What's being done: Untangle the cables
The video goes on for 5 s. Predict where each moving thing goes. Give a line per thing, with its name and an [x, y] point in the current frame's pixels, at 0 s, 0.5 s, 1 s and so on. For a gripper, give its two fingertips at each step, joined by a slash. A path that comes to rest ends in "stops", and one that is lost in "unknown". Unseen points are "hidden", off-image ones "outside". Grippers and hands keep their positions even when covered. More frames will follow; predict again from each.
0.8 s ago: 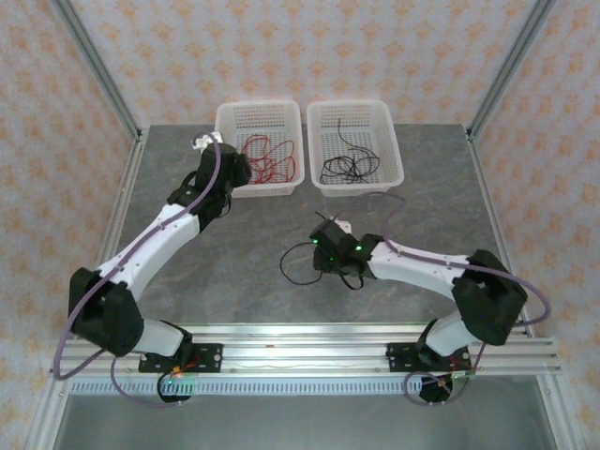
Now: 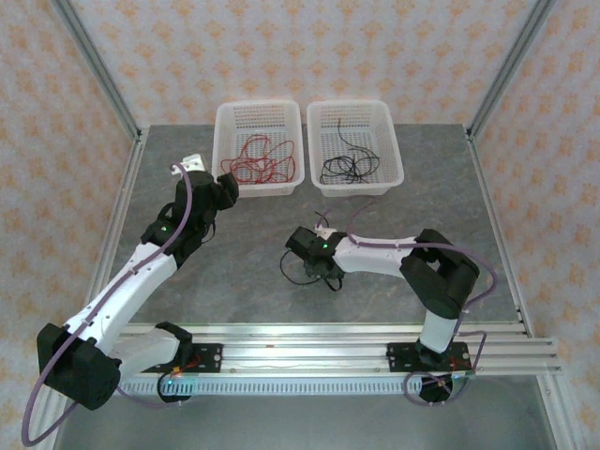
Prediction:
black cable: [302, 266] [303, 267] [304, 259] [318, 240] [332, 211] [347, 150] [360, 137] [356, 150] [348, 167] stops
robot's left gripper: [204, 184]/[226, 177] [200, 185]/[223, 177] [206, 188]/[229, 181] [204, 188]/[227, 181] [201, 199]/[223, 190] [203, 207]/[224, 199] [201, 208]/[222, 200] [199, 209]/[221, 201] [199, 213]/[220, 204] [198, 214]/[219, 205] [193, 214]/[217, 206]
robot's right gripper: [318, 266]/[327, 267] [326, 267]/[326, 267] [327, 252]/[327, 252] [341, 226]/[341, 226] [356, 177]/[356, 177] [381, 97]/[381, 97] [384, 78]/[384, 78] [376, 108]/[376, 108] [360, 146]/[362, 146] [351, 149]/[366, 149] [368, 152]/[392, 154]

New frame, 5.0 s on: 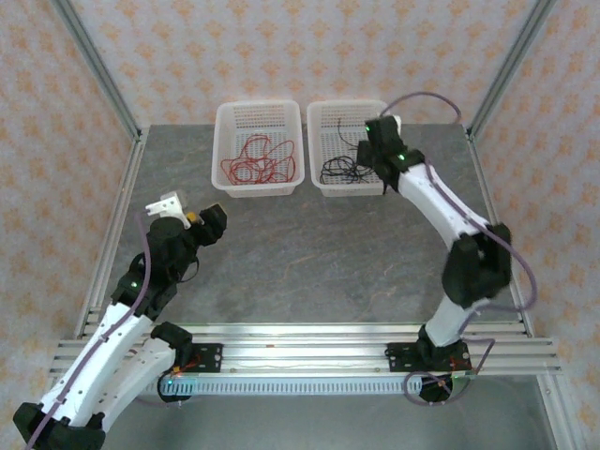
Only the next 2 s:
robot's left gripper: [193, 214]/[217, 206] [155, 232]/[187, 215] [150, 236]/[183, 219] [154, 212]/[186, 199] [167, 207]/[201, 200]
robot's right gripper: [367, 151]/[392, 153] [395, 209]/[430, 216] [401, 221]/[435, 229] [416, 208]/[448, 219] [407, 203]/[438, 211]

